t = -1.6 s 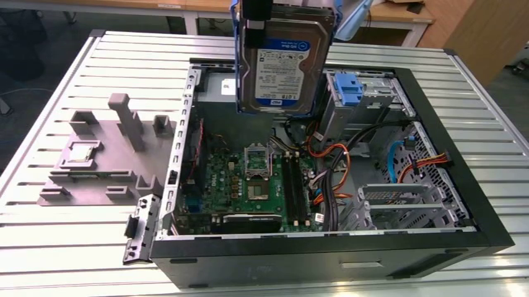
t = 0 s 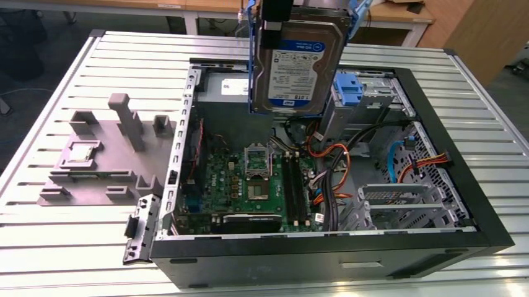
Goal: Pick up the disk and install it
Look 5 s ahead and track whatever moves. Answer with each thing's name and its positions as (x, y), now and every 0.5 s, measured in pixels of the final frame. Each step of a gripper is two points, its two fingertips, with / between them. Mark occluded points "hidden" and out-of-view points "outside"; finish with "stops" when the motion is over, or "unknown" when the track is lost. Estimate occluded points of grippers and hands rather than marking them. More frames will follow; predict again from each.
hard disk in blue caddy: (297, 61) (297, 62) (298, 64) (298, 66) (299, 70) (299, 73) (300, 76) (301, 79) (301, 82) (302, 85) (303, 88)
gripper: (269, 35)/(269, 48) (269, 36)/(269, 48) (269, 37)/(269, 50) (269, 40)/(270, 53) (270, 42)/(270, 56) (270, 45)/(270, 58) (270, 47)/(271, 61) (270, 49)/(271, 63) (271, 52)/(271, 66) (271, 57)/(272, 72) (272, 60)/(273, 76)

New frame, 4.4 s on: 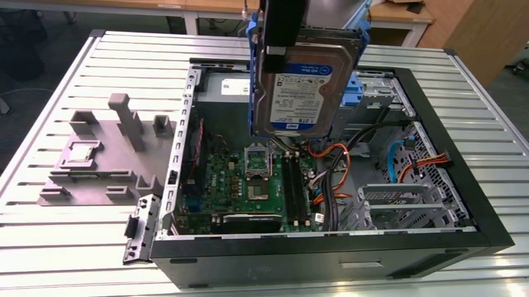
hard disk in blue caddy: (302, 84) (303, 87) (304, 91) (315, 92) (323, 92) (330, 93) (333, 97) (336, 101) (339, 106) (342, 110) (349, 113)
gripper: (271, 57)/(272, 71) (272, 60)/(272, 75) (273, 62)/(274, 77) (284, 63)/(285, 78) (293, 63)/(295, 79) (299, 64)/(301, 80) (301, 68)/(303, 83) (303, 72)/(305, 89) (305, 77)/(308, 94) (308, 82)/(310, 99) (312, 85)/(316, 102)

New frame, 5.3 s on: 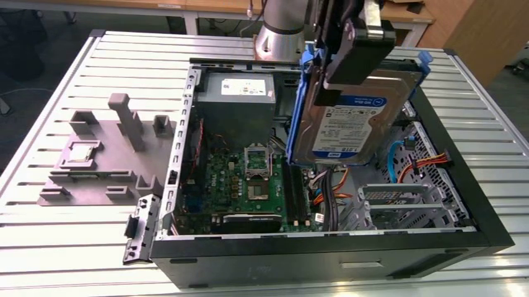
hard disk in blue caddy: (353, 115) (360, 115) (366, 116) (371, 119) (375, 121) (378, 123) (382, 125) (385, 127) (389, 130) (396, 133) (402, 135)
gripper: (319, 85)/(323, 103) (327, 86)/(331, 103) (333, 87)/(338, 104) (338, 90)/(343, 108) (342, 92)/(347, 110) (345, 94)/(350, 112) (348, 96)/(354, 114) (352, 99)/(358, 116) (356, 102)/(362, 120) (362, 105)/(368, 123) (369, 107)/(376, 126)

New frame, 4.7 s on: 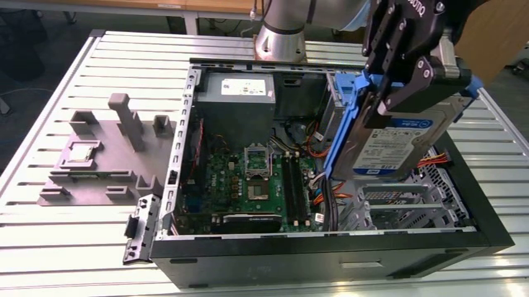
hard disk in blue caddy: (398, 134) (405, 136) (410, 137) (416, 138) (420, 139) (423, 139) (424, 139) (425, 139) (427, 142) (430, 144) (434, 147)
gripper: (365, 106)/(372, 124) (372, 108)/(379, 126) (378, 109)/(385, 127) (383, 110)/(390, 128) (388, 110)/(396, 129) (391, 111)/(399, 129) (392, 111)/(400, 129) (392, 111)/(400, 129) (395, 113)/(403, 132) (399, 117)/(407, 136) (404, 118)/(413, 137)

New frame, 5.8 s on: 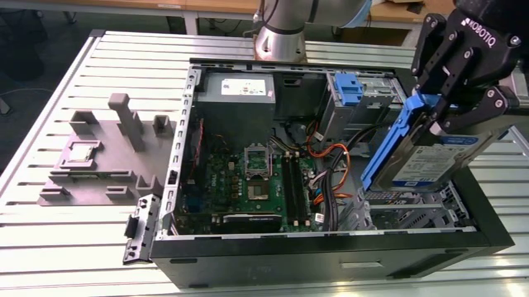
hard disk in blue caddy: (440, 151) (442, 154) (443, 157) (444, 159) (445, 160) (445, 162) (444, 164) stops
gripper: (411, 122)/(420, 141) (414, 126)/(423, 145) (413, 129)/(423, 148) (414, 132)/(423, 151) (415, 133)/(424, 152) (414, 134)/(424, 153) (413, 136)/(422, 155) stops

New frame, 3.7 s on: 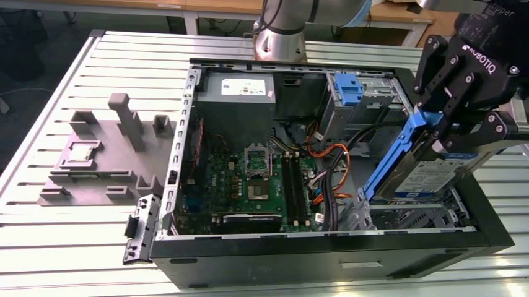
hard disk in blue caddy: (442, 165) (442, 165) (441, 165) (441, 166) (441, 166) (441, 166) (439, 167) (438, 169) (436, 170) stops
gripper: (412, 137)/(421, 156) (412, 138)/(421, 157) (411, 138)/(420, 157) (411, 139)/(420, 158) (410, 139)/(419, 158) (410, 139)/(419, 158) (409, 140)/(417, 159) (407, 142)/(416, 161) (406, 143)/(415, 162) stops

